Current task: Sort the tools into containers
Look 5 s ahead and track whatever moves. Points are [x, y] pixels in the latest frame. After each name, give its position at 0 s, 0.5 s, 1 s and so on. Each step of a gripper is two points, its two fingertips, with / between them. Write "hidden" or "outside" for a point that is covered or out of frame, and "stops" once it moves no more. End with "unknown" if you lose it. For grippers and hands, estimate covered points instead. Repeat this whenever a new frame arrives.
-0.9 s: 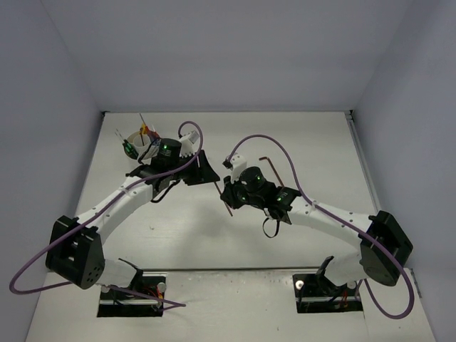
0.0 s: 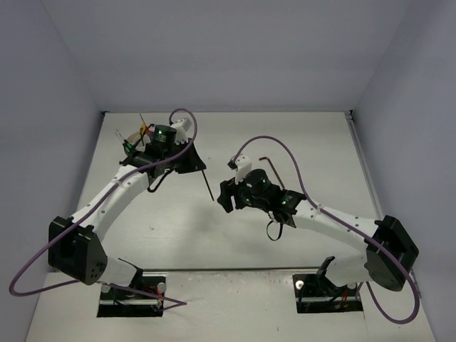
dark thin hex key: [204, 179] [138, 120] [140, 133] [143, 136] stops
brown hex key: [274, 170] hidden [274, 170] [274, 170] [274, 170] [274, 170] [271, 171] [249, 181] [231, 191] [220, 192] [217, 189]
robot's left gripper: [202, 167]/[205, 167] [132, 109]/[136, 108] [131, 121]/[134, 121] [131, 125]/[140, 123] [118, 116]/[136, 110] [157, 181]/[174, 178] [164, 187]/[181, 185] [172, 190]/[188, 187] [184, 185]/[200, 182] [195, 181]/[211, 177] [202, 180]/[211, 178]
robot's right gripper: [219, 199]/[233, 190] [239, 190]/[254, 184] [247, 190]/[263, 185] [257, 188]/[273, 185] [267, 169]/[281, 168] [269, 169]/[278, 168] [270, 172]/[274, 171] [251, 180]/[253, 179] [230, 196]/[232, 195] [218, 192]/[220, 191] [216, 189]/[218, 187]

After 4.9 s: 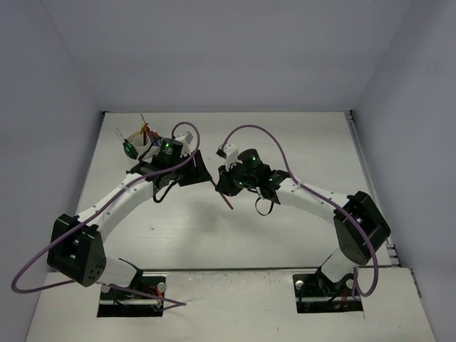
brown hex key: [217, 189] [217, 189] [217, 188] [207, 175] [164, 147] [138, 131] [134, 134] [135, 138] stops
robot's left gripper: [200, 181]/[211, 178] [206, 179]/[210, 178] [208, 177]/[211, 176] [198, 168]/[201, 168] [137, 128]/[141, 127] [124, 116]/[127, 115] [128, 120]/[131, 120] [124, 129]/[138, 127] [101, 120]/[124, 114] [80, 176]/[109, 168] [82, 200]/[110, 190]
robot's right gripper: [216, 188]/[218, 187] [216, 189]/[218, 188] [217, 189]/[219, 187] [211, 192]/[226, 180] [221, 188]/[240, 175] [229, 192]/[248, 180] [232, 194]/[251, 183] [233, 193]/[252, 182] [249, 179]/[272, 170] [288, 157]/[320, 155] [305, 162]/[338, 164]

